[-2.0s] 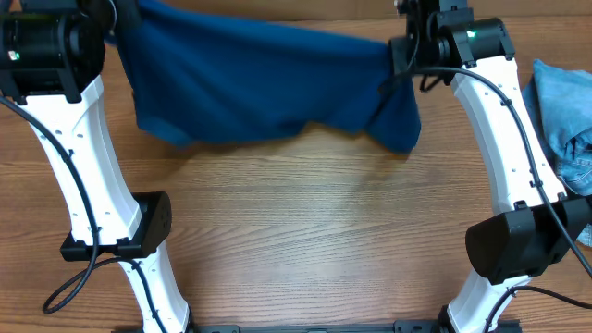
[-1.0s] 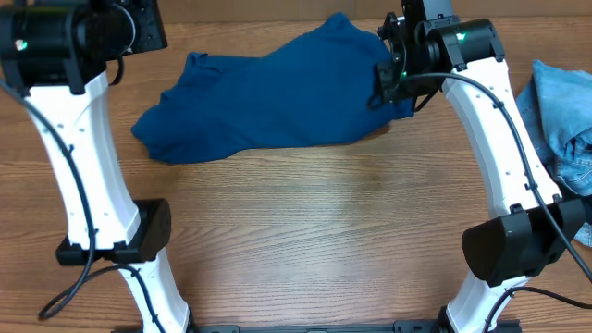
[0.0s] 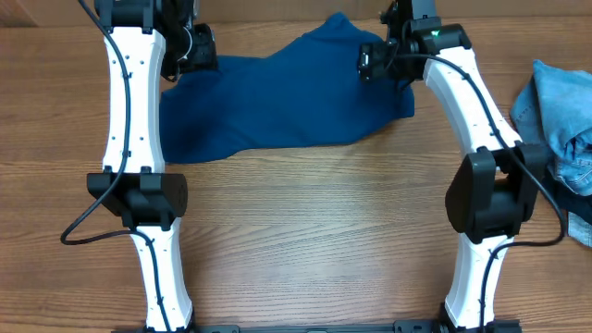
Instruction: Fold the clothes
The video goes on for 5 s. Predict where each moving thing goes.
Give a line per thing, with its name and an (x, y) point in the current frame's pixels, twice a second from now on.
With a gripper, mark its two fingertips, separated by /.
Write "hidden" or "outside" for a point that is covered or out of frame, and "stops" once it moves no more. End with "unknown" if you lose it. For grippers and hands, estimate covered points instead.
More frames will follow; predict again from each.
dark blue t-shirt: (280, 100) (280, 100) (280, 100) (280, 100) (280, 100) (280, 100) (278, 100) (275, 101) (274, 104) (277, 111) (282, 125)
robot's left gripper: (193, 68)/(218, 63) (208, 60)/(236, 56) (252, 33)/(281, 32) (284, 47)/(308, 48) (279, 41)/(301, 44) (278, 45)/(299, 49) (292, 52)/(293, 52) (296, 53)/(296, 53) (308, 73)/(308, 73) (364, 148)/(364, 148) (348, 147)/(357, 152)
robot's right gripper: (356, 68)/(391, 67) (335, 42)/(365, 43) (336, 74)/(363, 76) (356, 27)/(391, 22) (355, 42)/(390, 38) (356, 47)/(390, 44) (357, 50)/(390, 47) (358, 50)/(390, 48) (393, 56)/(433, 61) (423, 70)/(462, 81) (421, 70)/(464, 83)

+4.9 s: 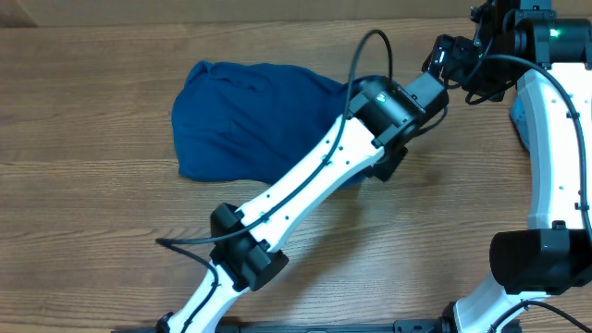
dark blue t-shirt: (280, 123) (287, 132) (287, 132) (287, 132) (288, 132) (288, 131) (289, 131) (289, 131) (293, 130) stops
robot's left gripper: (359, 160)/(363, 163) (245, 87)/(287, 94) (190, 77)/(230, 73) (196, 79)/(237, 75) (196, 79)/(237, 75) (195, 79)/(238, 75) (194, 79)/(239, 75) (194, 79)/(240, 75) (193, 78)/(241, 75) (192, 77)/(242, 77) (166, 120)/(219, 115)
robot's right gripper: (422, 71)/(464, 83) (403, 101)/(442, 112) (323, 130)/(357, 121) (347, 151)/(347, 151) (417, 116)/(433, 120) (388, 126)/(416, 131) (353, 142)/(380, 142) (370, 150)/(371, 150) (433, 141)/(433, 141) (447, 144)/(447, 144) (440, 137)/(441, 137)

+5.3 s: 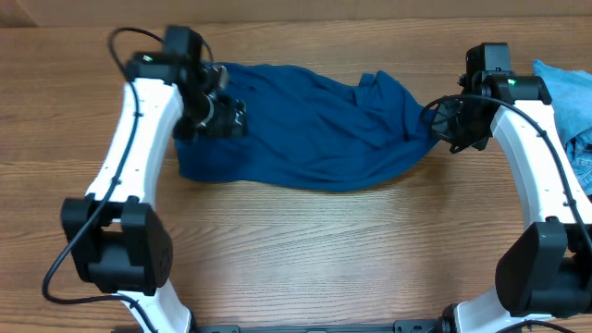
dark blue t-shirt: (296, 130) (296, 130) (296, 130) (295, 124) (294, 111) (293, 103) (286, 111) (284, 141) (283, 170) (273, 125) (272, 111)
robot's left gripper: (204, 132)/(246, 130) (226, 131)/(260, 133) (248, 141)/(254, 141) (228, 127)/(228, 127) (209, 85)/(209, 85) (183, 59)/(183, 59) (164, 77)/(165, 77) (68, 47)/(68, 47) outside (46, 13)/(46, 13) outside
robot's right gripper: (439, 135)/(439, 135) (438, 135)/(438, 135) (438, 135)/(438, 136) (438, 134)/(438, 134) (439, 132)/(439, 132) (448, 102)/(448, 102) (438, 134)/(438, 134) (487, 75)/(487, 75) (558, 59)/(558, 59) (511, 36)/(511, 37) (562, 70)/(562, 70)

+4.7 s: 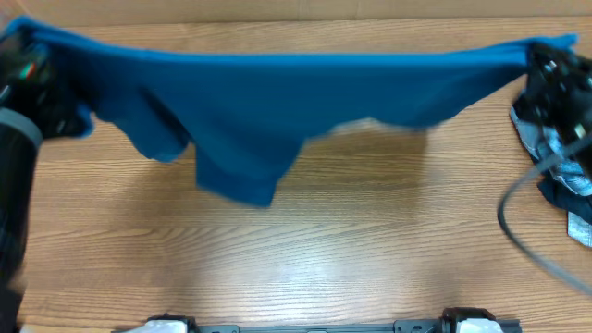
dark blue t-shirt: (268, 100) (275, 118) (282, 137) (273, 81) (250, 32) (282, 116) stops
robot's left gripper: (18, 29)/(18, 29) outside outside outside outside (118, 63)/(146, 67) (153, 64)/(188, 69) (162, 66)/(195, 70) stops
robot's right gripper: (532, 47)/(533, 47) (563, 69)/(563, 69) (543, 8)/(543, 8) outside (502, 18)/(503, 18) (447, 102)/(453, 103) (425, 105)/(450, 111) (391, 121)/(404, 124) (337, 153)/(358, 153) (362, 120)/(385, 122) (368, 107)/(407, 110)

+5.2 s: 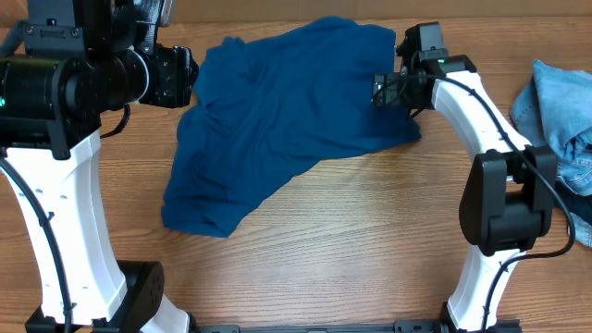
robot's right gripper: (375, 98)/(415, 98) (381, 102)/(415, 102) (384, 115)/(385, 115) (383, 80)/(383, 80) (373, 82)/(399, 86) (363, 123)/(382, 129) (358, 134)/(376, 140) (367, 135)/(367, 136) (395, 125)/(399, 126) (388, 123)/(418, 129) (388, 154)/(417, 159)

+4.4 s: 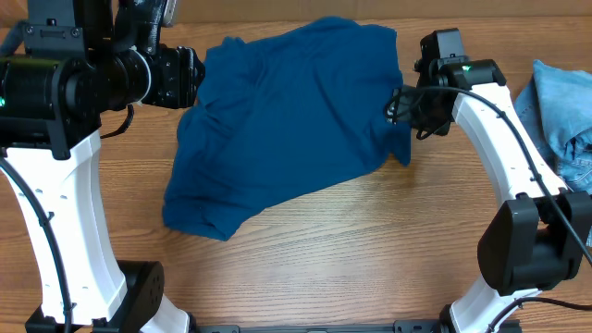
robot's right gripper: (387, 118)/(418, 125) (388, 152)/(419, 159) (386, 164)/(411, 169) (380, 146)/(400, 170) (382, 132)/(397, 167) (390, 150)/(396, 169) (411, 140)/(419, 149) (411, 141)/(438, 162) (412, 137)/(427, 165) (438, 136)/(444, 162) (425, 140)/(429, 155)

